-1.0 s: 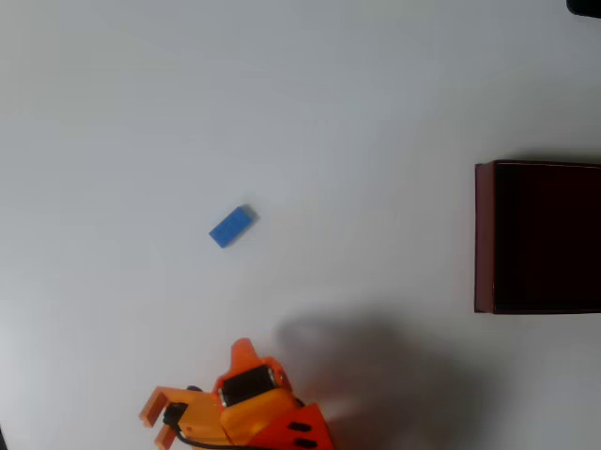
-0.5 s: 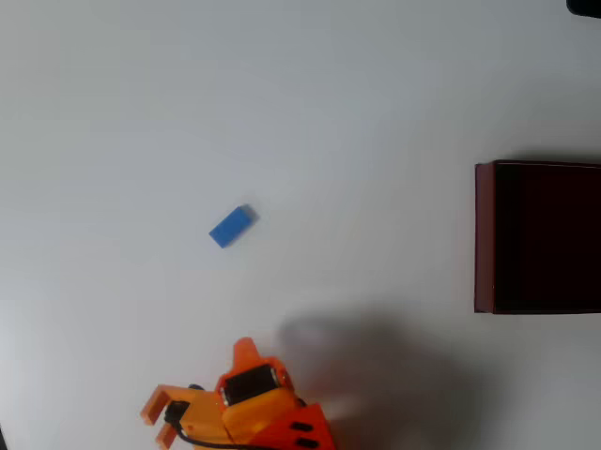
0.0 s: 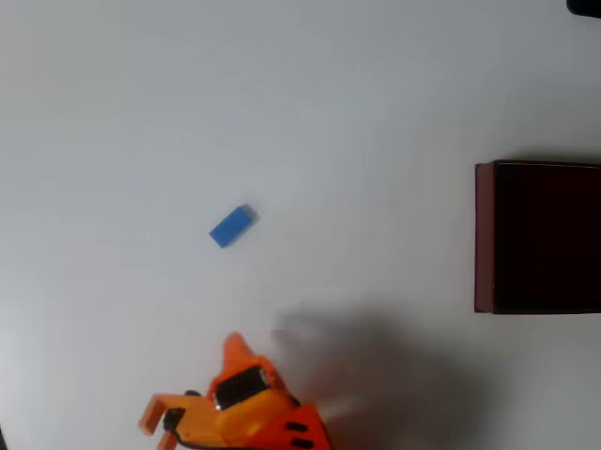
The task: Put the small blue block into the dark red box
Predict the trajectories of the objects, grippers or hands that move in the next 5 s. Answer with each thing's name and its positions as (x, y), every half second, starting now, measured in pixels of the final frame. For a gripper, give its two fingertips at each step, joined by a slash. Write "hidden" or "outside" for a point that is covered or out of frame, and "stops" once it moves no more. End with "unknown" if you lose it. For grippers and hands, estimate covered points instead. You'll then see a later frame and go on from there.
small blue block: (232, 226) (232, 226) (232, 226) (232, 226) hidden hidden hidden hidden (453, 242) hidden hidden
orange robot gripper: (234, 333)/(244, 345) (185, 287)/(226, 322) (176, 247)/(228, 300) (190, 215)/(240, 266) (203, 212)/(242, 251) (216, 216)/(241, 241) (234, 215)/(250, 233) (261, 205)/(273, 227) (390, 223)/(382, 245) (514, 231)/(488, 256) (546, 225)/(514, 257)

